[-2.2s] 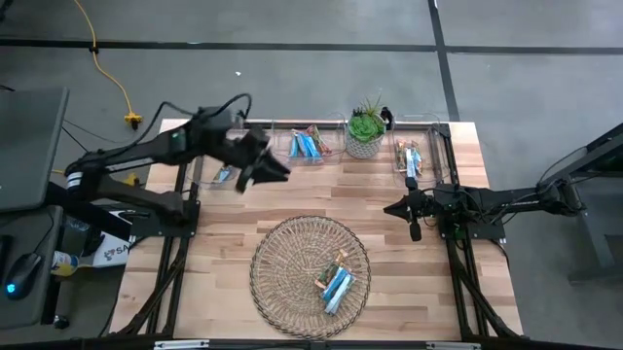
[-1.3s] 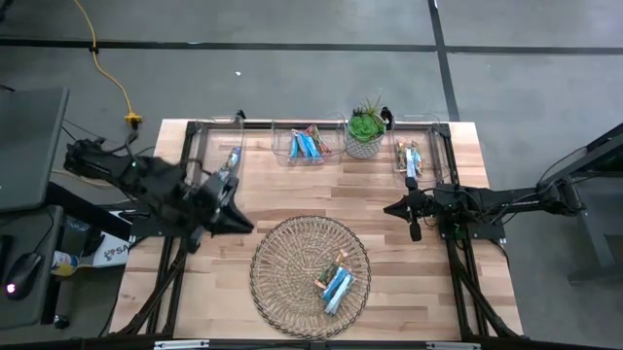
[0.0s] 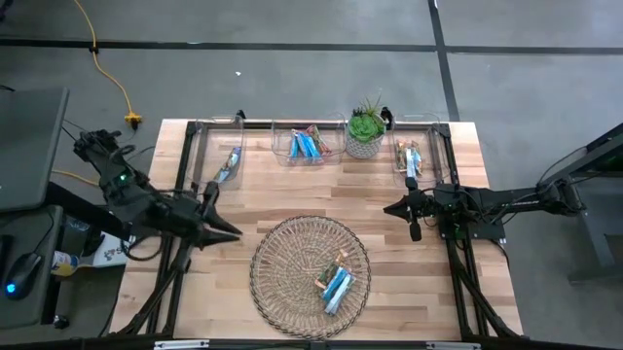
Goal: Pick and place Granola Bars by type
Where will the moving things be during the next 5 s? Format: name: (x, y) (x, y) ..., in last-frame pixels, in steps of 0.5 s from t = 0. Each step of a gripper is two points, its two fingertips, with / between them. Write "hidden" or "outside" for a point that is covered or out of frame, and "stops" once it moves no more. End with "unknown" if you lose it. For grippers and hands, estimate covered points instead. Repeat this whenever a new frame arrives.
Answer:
robot's left gripper: (242, 234)/(241, 239) (232, 221)/(230, 225) (232, 220)/(231, 225) (235, 203)/(234, 207) (236, 166)/(237, 169) (258, 158)/(259, 162) (268, 158)/(268, 161) (268, 159)/(268, 163) (268, 163)/(268, 166) (267, 165)/(267, 168) (261, 163)/(261, 167)
robot's right gripper: (383, 211)/(383, 211) (383, 211)/(383, 211) (383, 211)/(383, 210) (383, 204)/(383, 203) (382, 202)/(382, 201) (383, 193)/(383, 193) (374, 191)/(374, 190) (350, 252)/(350, 251) (356, 285)/(356, 284) (349, 295)/(340, 283) (349, 303)/(340, 291)

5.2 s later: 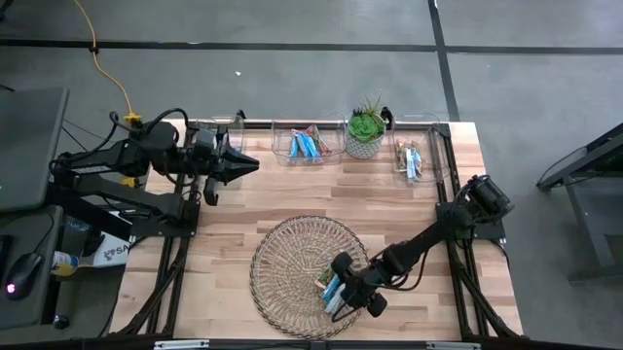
white and light blue granola bar: (340, 294) (340, 294) (339, 293) (328, 285) (317, 278) (302, 234) (299, 187) (296, 167) (293, 158) (292, 154) (291, 150)
robot's left gripper: (259, 163)/(259, 166) (259, 162)/(259, 166) (259, 164)/(258, 167) (259, 164)/(258, 167) (258, 165)/(257, 168) (258, 164)/(257, 168) (259, 160)/(259, 164) (282, 153)/(283, 166) (290, 144)/(291, 166) (297, 140)/(298, 163) (301, 137)/(303, 159)
robot's right gripper: (347, 300)/(338, 288) (347, 301)/(338, 290) (344, 297)/(338, 289) (342, 299)/(341, 296) (326, 290)/(325, 287) (301, 239)/(300, 235) (296, 191)/(297, 187) (293, 166)/(294, 161) (291, 159)/(292, 155) stops

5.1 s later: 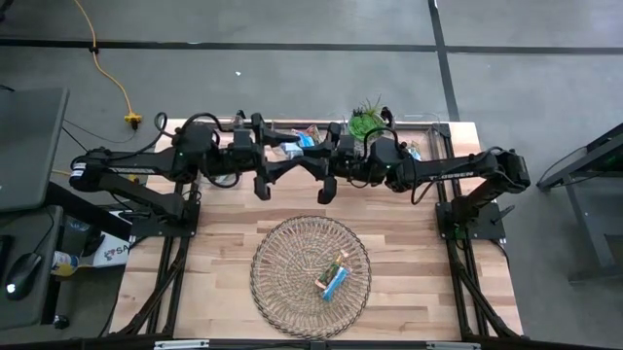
white and light blue granola bar: (291, 150) (290, 149) (290, 149) (289, 149) (278, 142) (247, 123) (223, 122) (219, 134) (219, 143) (224, 152) (226, 160)
robot's left gripper: (301, 138)/(303, 158) (301, 144)/(302, 151) (301, 144)/(302, 150) (301, 145)/(302, 149) (293, 140)/(293, 144) (251, 112)/(253, 115) (225, 109)/(227, 110) (221, 116)/(223, 116) (224, 133)/(226, 133) (227, 136)/(229, 137) (228, 152)/(230, 151)
robot's right gripper: (292, 156)/(292, 152) (291, 157)/(292, 152) (291, 159)/(292, 154) (290, 162)/(292, 152) (302, 166)/(307, 151) (319, 194)/(325, 181) (348, 233)/(352, 220) (356, 253)/(360, 240) stops

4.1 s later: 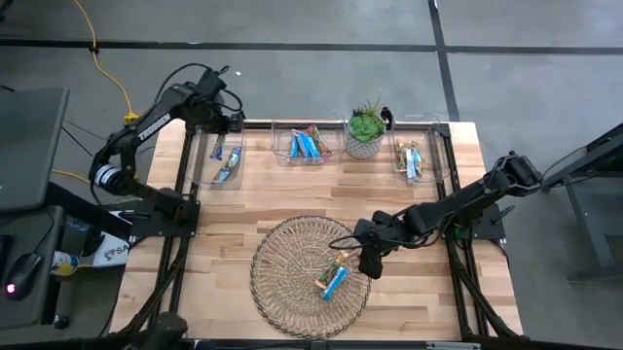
white and light blue granola bar: (219, 145) (225, 154) (225, 161) (223, 162) stops
robot's left gripper: (224, 132)/(227, 132) (228, 140)/(230, 140) (228, 152)/(231, 152) (226, 151)/(238, 152) (231, 125)/(243, 126) (238, 119)/(239, 124) (245, 163)/(245, 164) (232, 171)/(232, 171) (222, 176)/(222, 176) (229, 176)/(229, 176) (229, 177)/(229, 177)

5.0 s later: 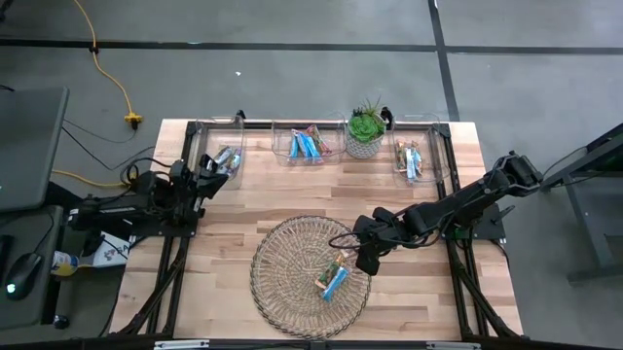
robot's left gripper: (229, 177)/(229, 177) (232, 182)/(232, 182) (236, 181)/(236, 181) (246, 195)/(246, 195) (247, 198)/(247, 198) (251, 208)/(251, 208) stops
robot's right gripper: (355, 251)/(360, 239) (355, 251)/(360, 239) (355, 251)/(360, 238) (355, 251)/(360, 238) (356, 252)/(360, 239) (356, 251)/(360, 238) (352, 261)/(350, 246) (343, 284)/(336, 269) (341, 292)/(334, 279) stops

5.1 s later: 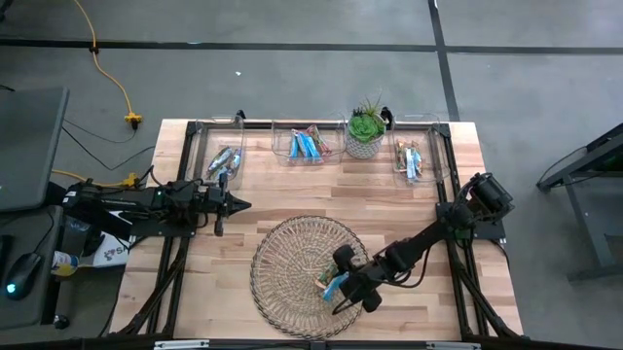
bright blue granola bar: (334, 283) (334, 283) (334, 283) (335, 283) (335, 285) (322, 274) (345, 212) (378, 138) (405, 106) (412, 115) hidden
robot's right gripper: (342, 291)/(334, 279) (340, 291)/(333, 279) (339, 287)/(334, 277) (343, 285)/(340, 280) (341, 287)/(340, 284) (329, 286)/(328, 282) (329, 216)/(330, 213) (369, 140)/(372, 139) (396, 115)/(400, 115) (407, 113)/(410, 113) (409, 148)/(412, 148)

